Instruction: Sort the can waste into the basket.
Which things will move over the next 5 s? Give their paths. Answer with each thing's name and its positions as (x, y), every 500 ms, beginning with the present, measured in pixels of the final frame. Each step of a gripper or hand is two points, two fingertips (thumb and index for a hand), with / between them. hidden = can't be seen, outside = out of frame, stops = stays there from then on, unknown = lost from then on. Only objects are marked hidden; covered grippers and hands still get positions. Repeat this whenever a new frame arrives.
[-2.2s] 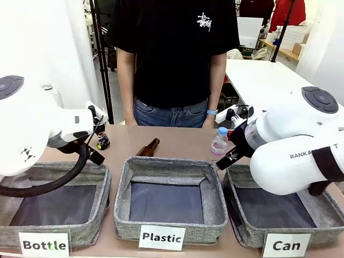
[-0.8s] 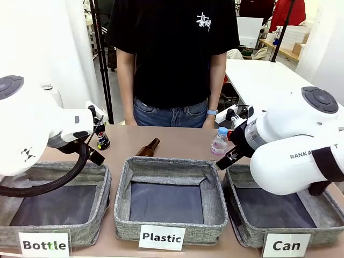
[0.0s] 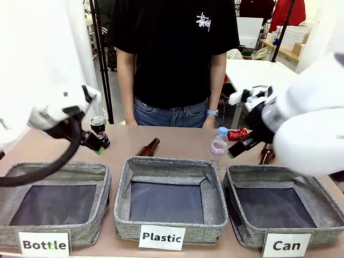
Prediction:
brown glass bottle: (269, 152) (269, 152) (269, 152) (269, 152) (269, 152) (267, 143) (264, 128) (223, 108) (174, 88) (155, 98) (118, 142)
hand on the left: (137, 130)/(132, 137) (137, 130)/(132, 137) (137, 130)/(132, 137) (136, 130)/(131, 136) (137, 130)/(132, 136) (138, 130)/(133, 137) (138, 131)/(133, 137) (147, 120)/(143, 126) (159, 107)/(156, 112) (162, 89)/(152, 106) (121, 128)/(111, 145)
hand on the right: (202, 131)/(206, 138) (202, 131)/(206, 138) (202, 131)/(206, 138) (200, 119)/(202, 125) (234, 131)/(246, 138) (260, 137)/(278, 144) (265, 125)/(277, 130) (223, 104)/(227, 113) (171, 82)/(166, 95) (174, 84)/(167, 99) (185, 103)/(182, 114)
robot's left gripper: (99, 152)/(78, 142) (19, 130)/(20, 135) outside outside outside stops
robot's right gripper: (252, 143)/(231, 154) (303, 142)/(294, 134) outside outside outside outside/(340, 119) outside outside outside (312, 123)/(288, 116) (290, 128)/(266, 122)

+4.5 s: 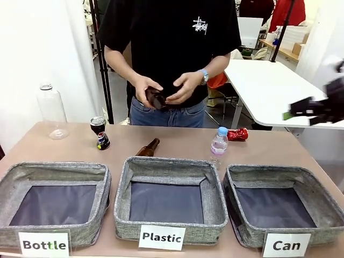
brown glass bottle: (155, 98) (118, 142) (81, 186) (58, 204) (46, 207) (38, 208) (35, 210) (32, 211) stops
hand on the left: (162, 89)/(152, 106) (121, 128)/(111, 145) (79, 168)/(69, 184) (87, 165)/(78, 178) (126, 134)/(121, 141) (146, 118)/(143, 121) (137, 122)/(133, 127) (128, 126)/(123, 132) (125, 128)/(120, 134) (127, 128)/(122, 134) (131, 128)/(126, 135)
hand on the right: (174, 84)/(167, 99) (185, 103)/(182, 114) (195, 122)/(197, 130) (204, 130)/(208, 137) (212, 131)/(216, 138) (213, 132)/(217, 139) (204, 131)/(207, 138) (195, 131)/(198, 138) (192, 130)/(196, 137) (191, 127)/(195, 134) (180, 116)/(181, 124)
robot's right gripper: (312, 123)/(288, 116) (290, 128)/(266, 122) (280, 119)/(257, 117) (256, 113)/(238, 116) (253, 117)/(236, 120) (244, 119)/(235, 128) (240, 122)/(248, 133) (234, 119)/(244, 132) (232, 123)/(239, 135) (231, 133)/(236, 144) (233, 134)/(236, 142)

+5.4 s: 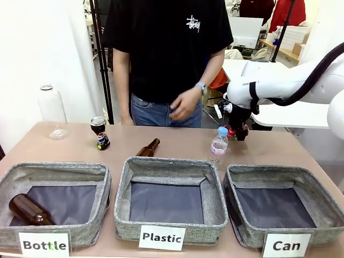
crushed red can: (235, 131) (260, 124) (308, 133) (321, 141) (315, 150) (299, 176) (305, 178) (295, 185) (289, 192) (294, 202) (296, 213)
small water bottle with blue cap: (218, 149) (218, 149) (217, 146) (202, 139) (182, 136) (180, 160) (176, 182) (171, 190) (166, 197) (165, 205) (164, 211)
hand on the left: (134, 128)/(129, 135) (135, 128)/(130, 135) (135, 128)/(130, 135) (136, 128)/(131, 135) (136, 127)/(132, 133) (136, 123)/(132, 129) (135, 123)/(131, 127) (136, 125)/(131, 131) (135, 127)/(130, 134) (128, 128)/(124, 134) (126, 128)/(121, 134)
hand on the right: (171, 106)/(170, 116) (190, 103)/(212, 112) (206, 133)/(229, 142) (200, 134)/(203, 143) (189, 131)/(173, 142) (187, 154)/(169, 163) (185, 164)/(167, 164) (180, 130)/(172, 133) (179, 106)/(178, 112) (189, 123)/(192, 130) (193, 130)/(197, 137)
robot's right gripper: (233, 137)/(234, 140) (263, 132)/(263, 132) (312, 148)/(312, 148) (310, 149)/(310, 149) (311, 170)/(311, 170) (297, 189)/(297, 189) (303, 179)/(306, 194) (303, 177)/(307, 196) (297, 173)/(300, 192) (309, 157)/(315, 157) (305, 129)/(317, 112)

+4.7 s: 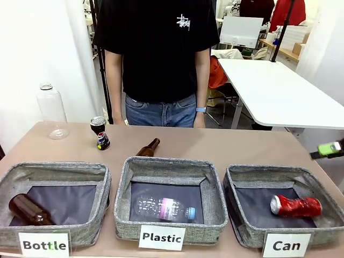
crushed red can: (296, 206) (296, 217) (296, 222) stops
brown glass bottle: (146, 153) (146, 153) (146, 153) (146, 153) (146, 153) (146, 144) (147, 130) (148, 117) (113, 130) (76, 170) (72, 179)
hand on the left: (126, 128)/(121, 134) (125, 128)/(121, 134) (126, 128)/(121, 134) (141, 120)/(137, 125) (157, 132)/(145, 138) (158, 135)/(142, 145) (153, 119)/(140, 135) (149, 104)/(138, 126) (107, 119)/(102, 139) (81, 160)/(63, 171) (106, 146)/(95, 156)
hand on the right: (193, 130)/(198, 137) (193, 130)/(197, 137) (193, 130)/(198, 137) (195, 130)/(199, 137) (203, 131)/(207, 138) (210, 133)/(214, 139) (214, 134)/(217, 141) (217, 135)/(220, 142) (209, 135)/(212, 141) (206, 133)/(210, 140) (205, 133)/(208, 140)
robot's left gripper: outside outside outside outside outside (49, 139)/(48, 163) (22, 127)/(28, 152) outside outside outside outside
robot's right gripper: (310, 155)/(318, 148) (303, 125)/(315, 108) (304, 137)/(314, 121) stops

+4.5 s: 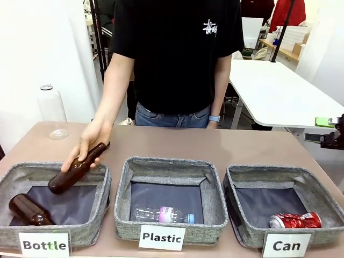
brown glass bottle: (76, 170) (72, 179) (68, 188) (66, 195) stops
large clear plastic bottle: (53, 112) (53, 112) (53, 112) (53, 112) (53, 112) (53, 112) (53, 112) (53, 112) (52, 112) (52, 112) (53, 103)
hand on the left: (81, 160)/(63, 171) (106, 146)/(95, 156) (132, 133)/(126, 141) (149, 123)/(147, 130) (132, 127)/(128, 134) (126, 128)/(121, 134) (125, 128)/(120, 134) (120, 117)/(115, 122) (104, 109)/(97, 110) (79, 117)/(65, 110) (66, 114)/(45, 102)
hand on the right: (206, 133)/(210, 140) (205, 133)/(208, 140) (204, 133)/(207, 139) (201, 133)/(204, 139) (191, 131)/(194, 138) (189, 131)/(192, 138) (189, 131)/(193, 138) (192, 131)/(195, 138) (195, 132)/(199, 139) (199, 132)/(203, 139) (202, 132)/(206, 139)
robot's left gripper: outside outside outside outside (29, 112)/(28, 136) (21, 109)/(20, 134) (45, 108)/(39, 118) (56, 107)/(49, 100) (57, 108)/(51, 100) (11, 109)/(9, 100) outside

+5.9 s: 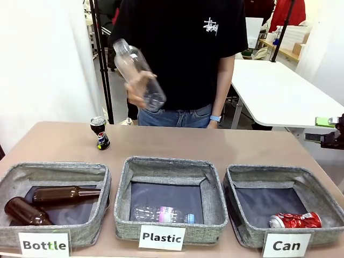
large clear plastic bottle: (139, 76) (171, 127) (169, 167) (167, 194) stops
hand on the left: (155, 76)/(142, 81) (183, 109)/(187, 129) (180, 126)/(189, 133) (173, 120)/(177, 123) (151, 121)/(147, 124) (131, 128)/(126, 135) (129, 128)/(125, 135) (127, 128)/(123, 135) (134, 129)/(129, 135) (140, 129)/(135, 136) (145, 130)/(140, 136)
hand on the right: (206, 132)/(210, 139) (208, 132)/(212, 139) (208, 132)/(211, 139) (206, 132)/(210, 139) (203, 132)/(206, 139) (196, 131)/(200, 138) (196, 131)/(199, 138) (195, 132)/(199, 139) (200, 132)/(203, 139) (204, 132)/(208, 139) (208, 132)/(212, 139)
robot's left gripper: outside (28, 112)/(23, 104) (64, 117)/(58, 106) (79, 127)/(75, 115) (83, 136)/(80, 124) (85, 139)/(83, 127) (90, 143)/(88, 132) (97, 144)/(96, 133) (99, 144)/(97, 133) (101, 142)/(99, 132) (104, 144)/(101, 134)

